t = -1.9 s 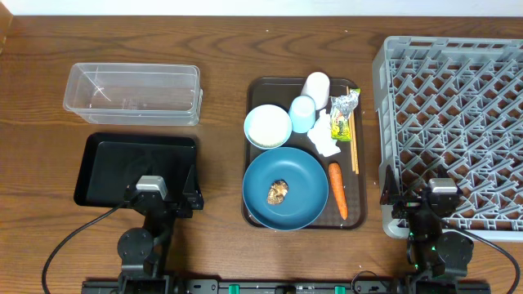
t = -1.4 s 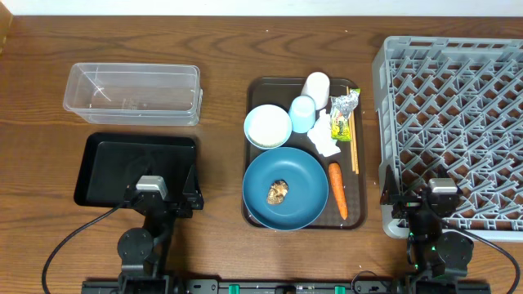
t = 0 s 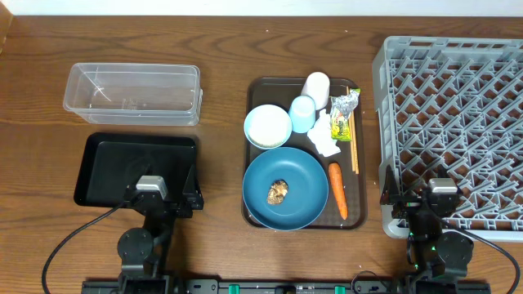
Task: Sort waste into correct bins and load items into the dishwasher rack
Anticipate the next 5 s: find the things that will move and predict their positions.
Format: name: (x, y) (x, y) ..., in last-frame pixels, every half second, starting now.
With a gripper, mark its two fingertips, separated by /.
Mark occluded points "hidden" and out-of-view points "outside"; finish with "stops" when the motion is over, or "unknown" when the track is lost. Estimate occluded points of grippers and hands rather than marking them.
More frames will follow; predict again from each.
robot's left gripper: (152, 166)/(193, 167) (152, 166)/(193, 167) (152, 166)/(193, 167) (152, 166)/(193, 167) (152, 166)/(193, 167) (154, 166)/(195, 167) (196, 173)/(222, 180) (211, 180)/(233, 192) (213, 169)/(239, 179) (210, 170)/(245, 182) (240, 181)/(278, 200)

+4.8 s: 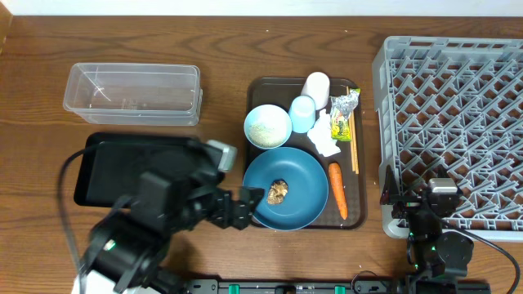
robot's left gripper: (226, 175)/(263, 192) (259, 176)/(296, 196) (282, 180)/(318, 195) (290, 194)/(328, 206) (294, 197)/(332, 208) (297, 198)/(335, 210) (297, 200)/(334, 212) (291, 194)/(329, 207) (294, 194)/(333, 205) (299, 196)/(335, 214) (304, 198)/(326, 210)

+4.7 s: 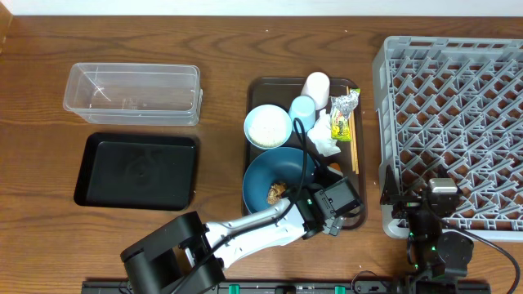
dark blue plate: (285, 189) (285, 189) (282, 189) (279, 188) (276, 188) (272, 189) (264, 189) (247, 172) (174, 153) (163, 150) (156, 148)
brown food scrap: (277, 192) (277, 192) (274, 192) (272, 191) (266, 191) (255, 192) (241, 193) (226, 179) (166, 171) (156, 170) (152, 167)
robot's left gripper: (298, 197)/(333, 214) (305, 198)/(326, 209) (310, 201)/(321, 207) (316, 203)/(317, 203) (313, 204)/(314, 204) (313, 201)/(314, 201) (302, 203)/(303, 204) (297, 181)/(298, 182) (217, 149)/(218, 149) (186, 124)/(187, 123) (165, 123)/(166, 123)

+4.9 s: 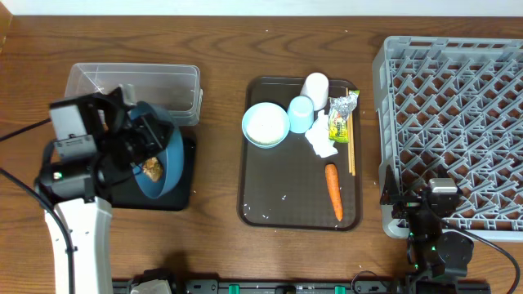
dark blue plate: (155, 149) (159, 144) (153, 146) (153, 149) (154, 148) (147, 148) (150, 147) (198, 174) (236, 190) (261, 189) (281, 186)
brown food scrap: (151, 168) (153, 160) hidden hidden hidden (146, 177) hidden hidden (164, 176) stops
robot's left gripper: (170, 125)/(170, 125) (158, 120)/(158, 120) (151, 124)/(151, 124) (148, 128)/(148, 127) (143, 125)/(143, 125) (133, 127)/(132, 127) (138, 127)/(138, 127) (202, 159)/(203, 159) (263, 188)/(264, 189) (298, 196)/(299, 196) (314, 191)/(315, 191)

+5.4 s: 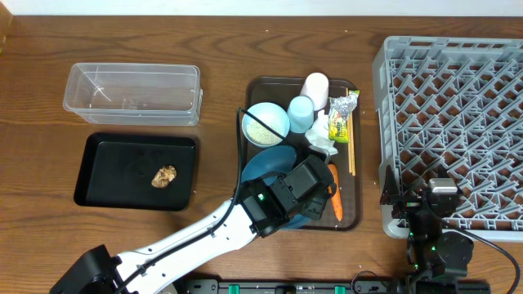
robot's left gripper: (313, 187)/(320, 190) (306, 187)/(319, 193) (259, 146)/(291, 154) (271, 137)/(304, 149) (276, 128)/(306, 141) (276, 120)/(306, 133) (268, 116)/(294, 127) (271, 120)/(296, 130) (270, 123)/(294, 133) (271, 125)/(294, 134) (276, 127)/(289, 132)

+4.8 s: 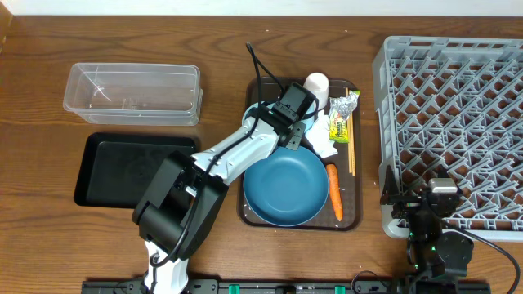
light blue rice bowl: (266, 125) (266, 125) (263, 123) (263, 123) (263, 123) (263, 123) (263, 123) (263, 123) (264, 125) (260, 124) (254, 122)
robot's left gripper: (275, 127)/(290, 133) (276, 127)/(289, 132) (283, 130)/(284, 131) (283, 130)/(284, 130) (284, 122)/(285, 122) (279, 123)/(290, 127) (279, 126)/(291, 131) (279, 132)/(291, 136) (284, 134)/(285, 134) (286, 125)/(286, 126) (276, 131)/(277, 131)

